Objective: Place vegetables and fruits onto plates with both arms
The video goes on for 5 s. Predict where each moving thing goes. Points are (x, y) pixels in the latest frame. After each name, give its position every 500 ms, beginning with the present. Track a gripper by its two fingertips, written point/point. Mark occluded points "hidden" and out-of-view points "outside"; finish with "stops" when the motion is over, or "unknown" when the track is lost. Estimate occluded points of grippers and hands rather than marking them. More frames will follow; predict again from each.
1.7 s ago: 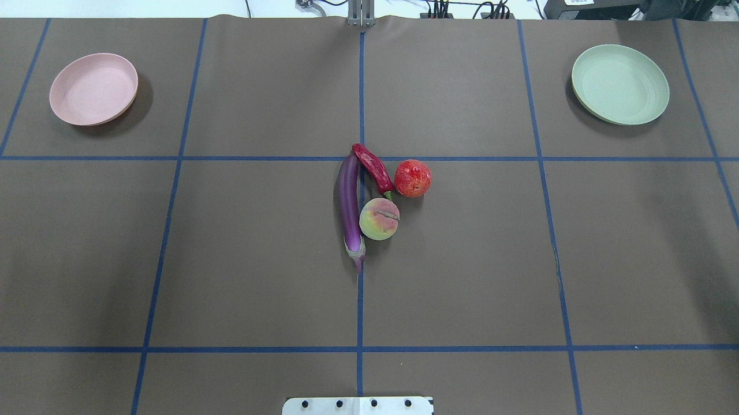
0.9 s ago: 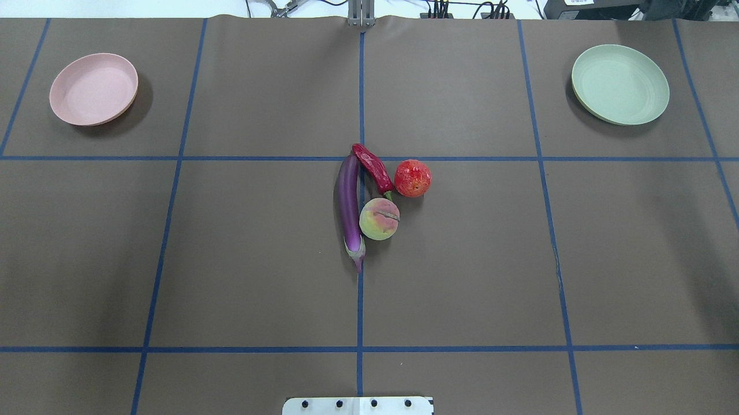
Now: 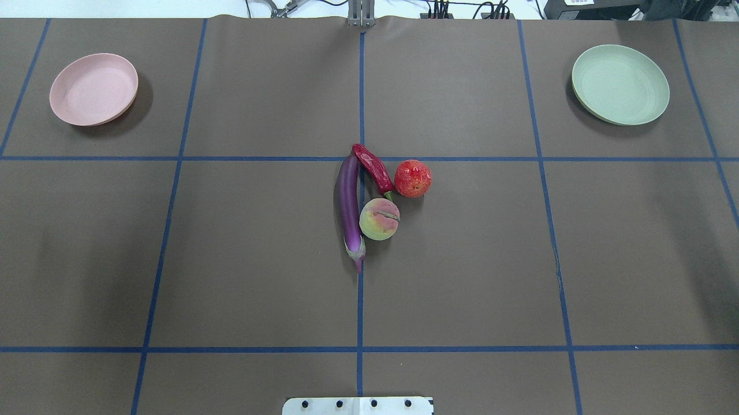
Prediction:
purple eggplant: (350, 209) (350, 209) (350, 209) (350, 209) (350, 209) (350, 209) (348, 203) (325, 179) (228, 123) (115, 91) (87, 92)
robot's left gripper: outside (22, 152)/(60, 151) (142, 167)/(180, 160) (241, 182)/(280, 173) (311, 184)/(350, 177) (330, 198)/(367, 193) (335, 198)/(361, 195) (319, 165)/(335, 161) (218, 112)/(234, 107) (110, 79)/(127, 76) (57, 74)/(75, 73)
robot's right gripper: outside (735, 186)/outside (703, 179)/(735, 176) (685, 176)/(717, 173) (678, 178)/(709, 174) (672, 176)/(704, 172) (669, 174)/(701, 170) (654, 161)/(688, 158) (576, 146)/(613, 148) (498, 159)/(538, 164) (431, 161)/(473, 169)

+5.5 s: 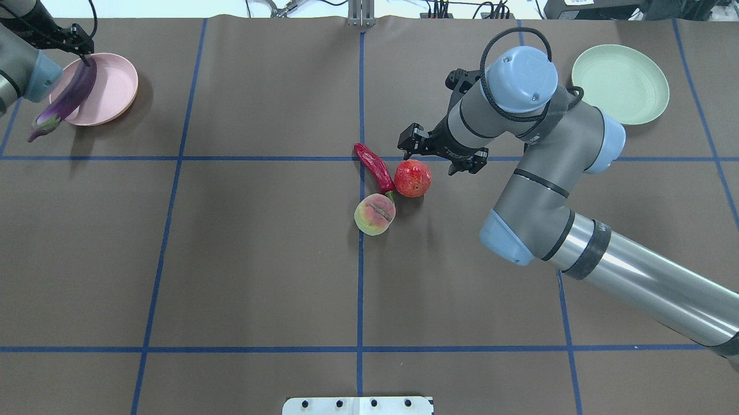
red pomegranate: (412, 179) (412, 179) (412, 179) (413, 179) (418, 172) (440, 141) (535, 83) (626, 67) (648, 75) (651, 82) (646, 72)
robot's left gripper: (43, 66)/(87, 65) (46, 64)/(90, 63) (47, 63)/(91, 62) (49, 61)/(93, 61) (74, 57)/(118, 54) (158, 85)/(198, 74) (272, 144)/(309, 123) (333, 174)/(369, 153) (355, 188)/(391, 167) (365, 185)/(400, 164) (367, 179)/(395, 162)
robot's right gripper: (407, 159)/(448, 172) (398, 169)/(438, 183) (397, 172)/(436, 185) (393, 171)/(431, 184) (397, 173)/(433, 186) (423, 136)/(455, 149) (517, 80)/(551, 91) (608, 66)/(644, 73) (630, 69)/(670, 76) (623, 69)/(665, 76) (609, 74)/(651, 83)

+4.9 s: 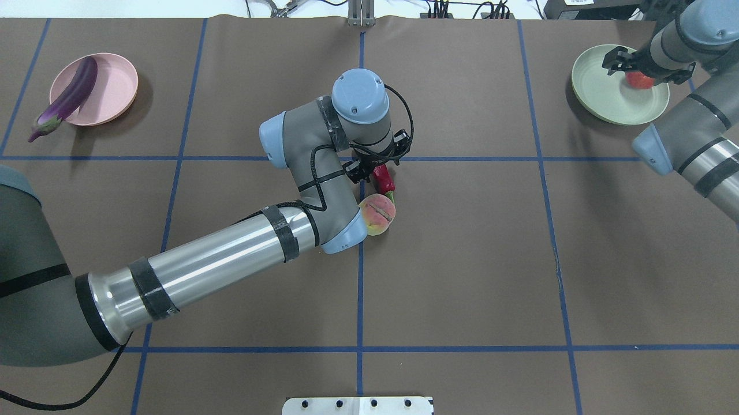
red chili pepper: (379, 171) (387, 148) (304, 110) (206, 72) (125, 55) (101, 72) (104, 88) stops
robot's left gripper: (366, 180)/(396, 162) (381, 155)/(394, 148) (330, 106)/(343, 98) (209, 71)/(223, 66) (123, 55)/(139, 53) (83, 71)/(108, 72) (70, 73)/(114, 76) (82, 80)/(124, 80) (69, 90)/(112, 89) (34, 114)/(81, 111) (22, 122)/(69, 118)
robot's right gripper: (611, 72)/(653, 81) (590, 83)/(630, 94) (514, 127)/(553, 144) (424, 186)/(462, 207) (385, 209)/(421, 233) (381, 210)/(417, 236) (369, 204)/(403, 231) (366, 198)/(399, 226) (364, 197)/(396, 225) (362, 199)/(394, 226) (365, 199)/(391, 221)

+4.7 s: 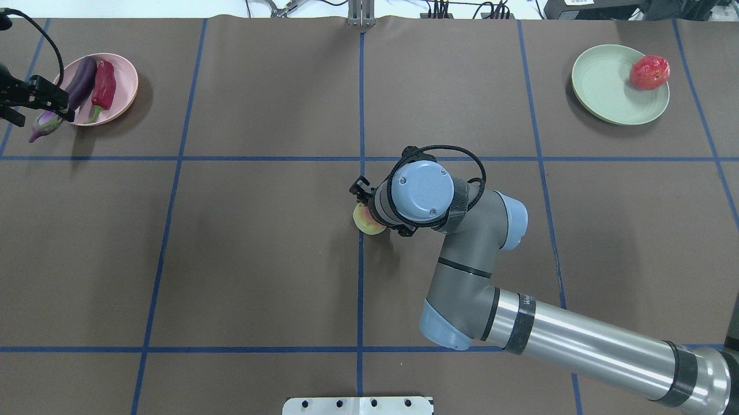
yellow-pink peach: (373, 214) (408, 190) (518, 116) (604, 82) (631, 93) stops
robot's left gripper: (26, 121)/(72, 117) (22, 121)/(69, 117) (22, 120)/(69, 116) (26, 119)/(73, 115) (28, 118)/(75, 113) (23, 116)/(70, 112) outside/(40, 108) outside outside outside outside
robot's right gripper: (361, 200)/(390, 224) (387, 179)/(412, 201) (500, 104)/(530, 119) (606, 65)/(639, 76) (603, 75)/(643, 88) (589, 82)/(629, 96) (631, 86)/(672, 97) (700, 114)/outside outside outside outside

